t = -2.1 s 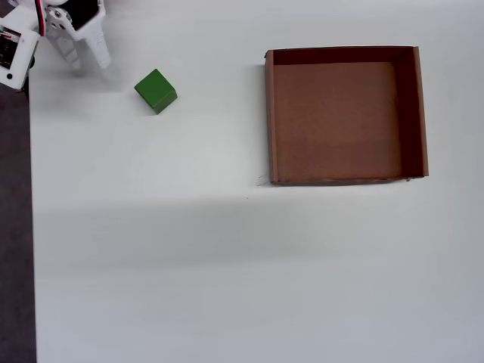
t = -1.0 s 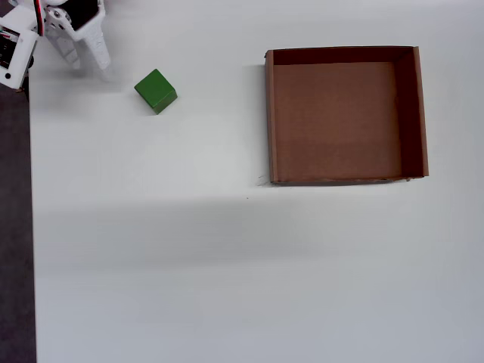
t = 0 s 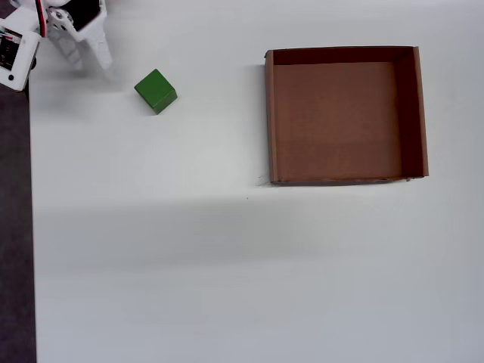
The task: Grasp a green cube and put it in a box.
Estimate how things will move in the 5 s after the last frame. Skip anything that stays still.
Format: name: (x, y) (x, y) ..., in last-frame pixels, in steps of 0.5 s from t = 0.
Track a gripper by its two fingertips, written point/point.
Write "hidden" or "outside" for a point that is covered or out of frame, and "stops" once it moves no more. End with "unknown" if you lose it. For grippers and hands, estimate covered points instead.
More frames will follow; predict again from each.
gripper: (73, 66)/(82, 74) (71, 65)/(84, 75) (56, 68)/(69, 82) (70, 79)/(80, 96) (90, 88)/(99, 104) (101, 91)/(110, 107) (102, 90)/(109, 108) (123, 89)/(132, 107) (128, 83)/(138, 100) (126, 65)/(137, 82) (126, 61)/(138, 78)

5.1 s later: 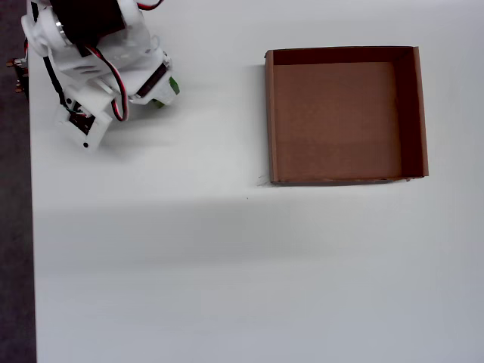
green cube: (159, 86) (160, 87) (159, 83) (158, 79) (163, 77) (194, 87) (224, 96) hidden hidden hidden hidden
gripper: (126, 61)/(137, 79) (130, 69)/(141, 86) (130, 69)/(136, 80) (132, 69)/(137, 76) (129, 57)/(134, 65) (144, 79)/(150, 86) (192, 93)/(200, 98) (272, 97)/(282, 100) (293, 100)/(302, 102) (291, 96)/(299, 98) (285, 96)/(294, 98)

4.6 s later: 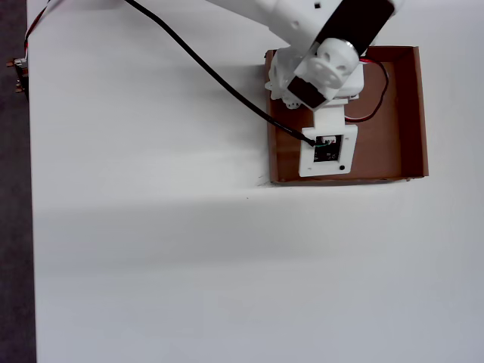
gripper: (290, 96)/(299, 98) (285, 96)/(298, 99) (283, 93)/(298, 96) (270, 89)/(287, 93) (186, 64)/(203, 71) (107, 41)/(123, 50) (84, 32)/(98, 42) (89, 51)/(101, 60) (89, 60)/(102, 68) (88, 66)/(99, 74) (79, 66)/(89, 75)

